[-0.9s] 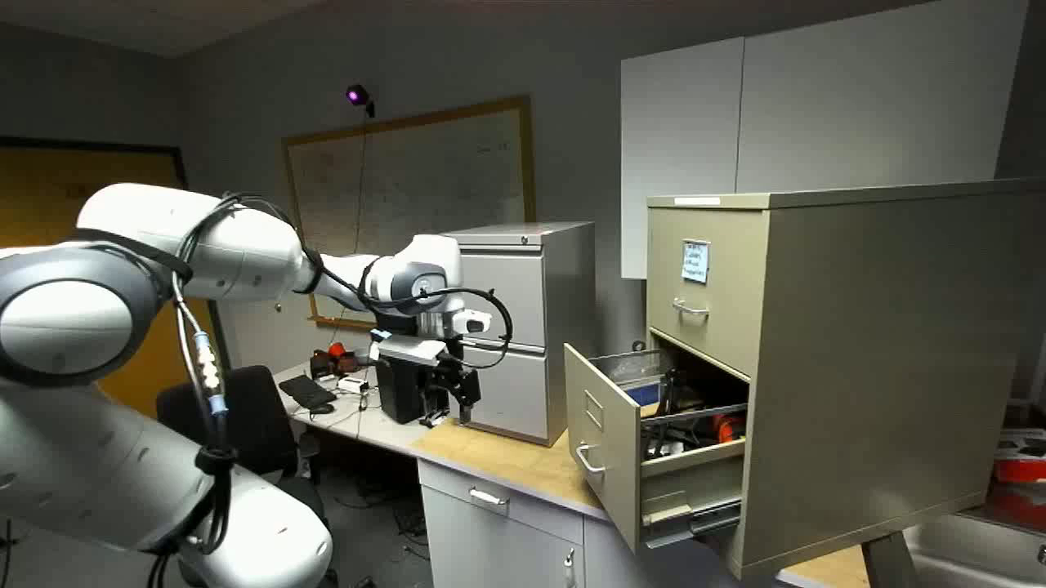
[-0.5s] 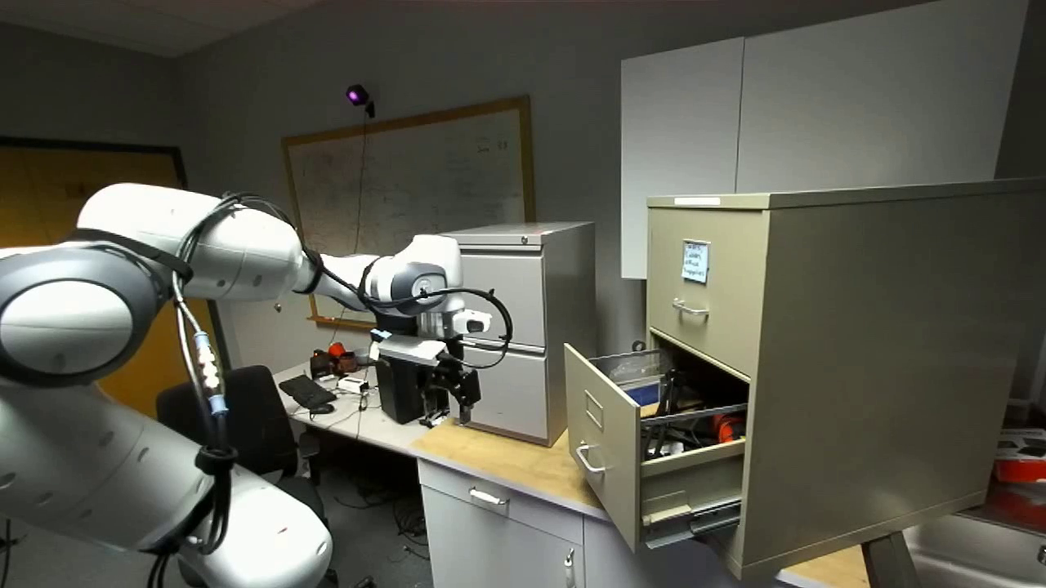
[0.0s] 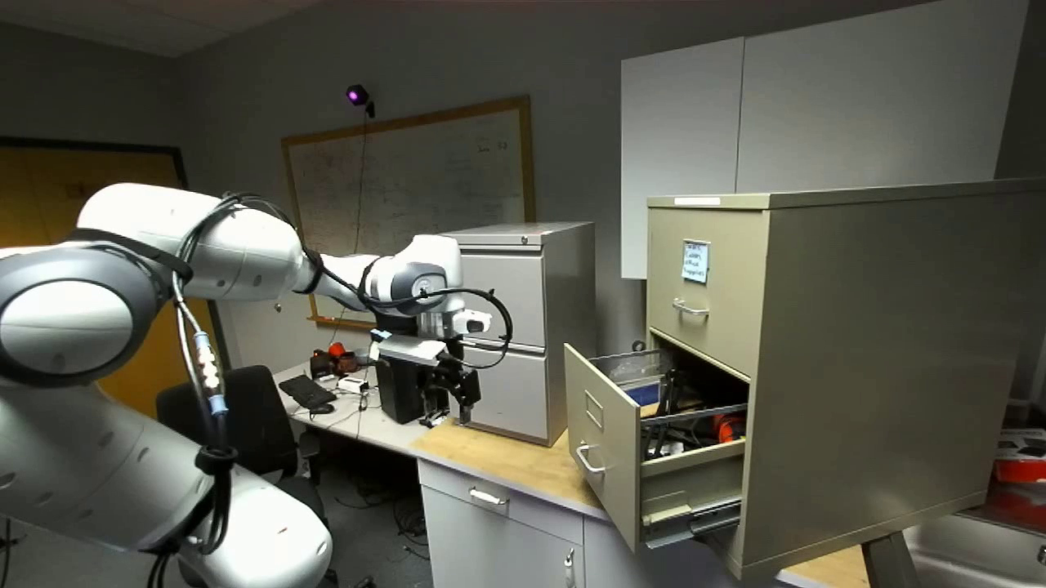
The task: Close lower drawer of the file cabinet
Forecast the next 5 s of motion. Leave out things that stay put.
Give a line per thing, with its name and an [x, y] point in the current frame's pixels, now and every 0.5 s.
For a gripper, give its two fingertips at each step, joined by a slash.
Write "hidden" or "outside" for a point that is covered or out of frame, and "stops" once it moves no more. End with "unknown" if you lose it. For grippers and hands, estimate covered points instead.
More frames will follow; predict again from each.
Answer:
beige file cabinet drawer: [651, 443] [651, 443] [651, 443] [651, 443] [651, 443] [651, 443] [653, 441] [665, 438] [672, 436] [676, 434] [686, 430]
gripper: [466, 422]/[434, 412] [466, 422]/[434, 412] [468, 424]/[436, 414] [502, 425]/[475, 422] [512, 413]/[504, 417] [522, 402]/[522, 402] [562, 375]/[561, 375] [611, 391]/[611, 391] [612, 394]/[611, 395] [617, 392]/[617, 393] [643, 383]/[643, 383]

